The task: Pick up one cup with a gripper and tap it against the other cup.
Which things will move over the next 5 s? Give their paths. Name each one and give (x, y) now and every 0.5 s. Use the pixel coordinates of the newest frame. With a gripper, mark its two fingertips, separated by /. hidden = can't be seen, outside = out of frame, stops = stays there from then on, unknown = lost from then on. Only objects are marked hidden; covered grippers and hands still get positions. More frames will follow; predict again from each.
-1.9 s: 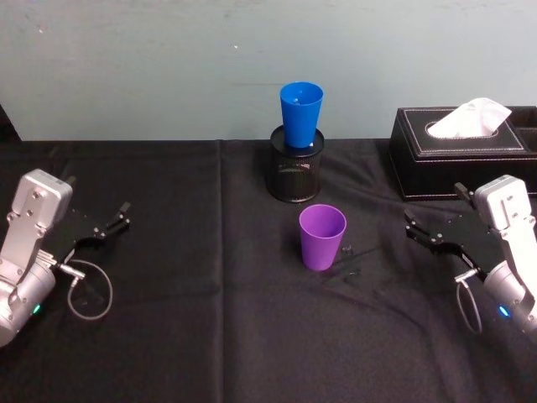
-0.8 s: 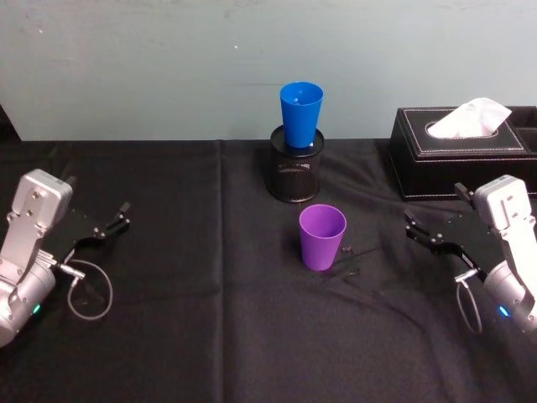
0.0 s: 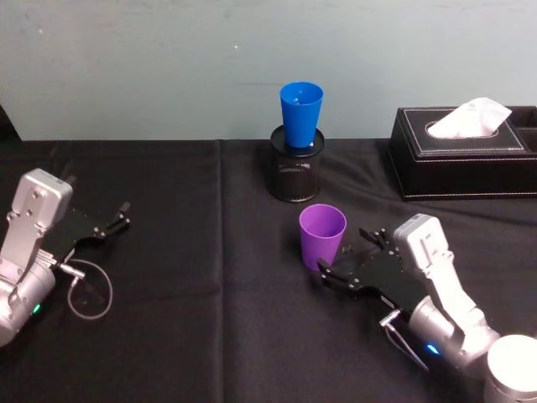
purple plastic cup: (321, 236) (319, 232) (317, 233) (317, 233) (314, 233) (315, 216) (320, 199) stops
robot's right gripper: (320, 262)/(361, 230) (309, 247)/(351, 220) (292, 242)/(334, 216) (289, 233)/(331, 210) (288, 232)/(325, 213) (288, 216)/(320, 199) (296, 193)/(328, 179) stops

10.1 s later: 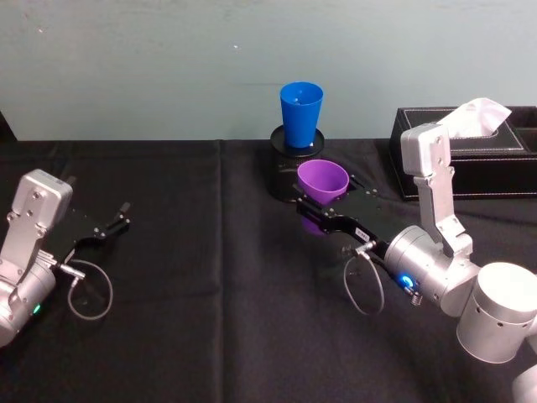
purple plastic cup: (321, 196) (321, 196) (316, 185) (310, 156) (309, 143) stops
robot's right gripper: (296, 190)/(329, 175) (296, 190)/(329, 175) (293, 180)/(325, 166) (287, 148)/(318, 138) (286, 133)/(317, 124) stops

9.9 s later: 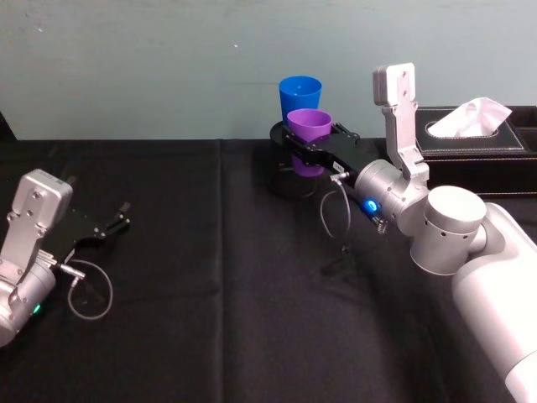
purple plastic cup: (309, 141) (309, 141) (309, 141) (309, 141) (309, 141) (309, 141) (313, 165) (316, 199) (319, 233) (325, 237) (327, 238)
robot's right gripper: (286, 131)/(317, 123) (286, 131)/(317, 123) (286, 131)/(317, 123) (286, 131)/(317, 123) (286, 131)/(317, 123) (286, 131)/(317, 123) (289, 157)/(321, 146) (294, 203)/(327, 190) (295, 226)/(328, 212) (295, 226)/(339, 209) (338, 165)/(390, 152)

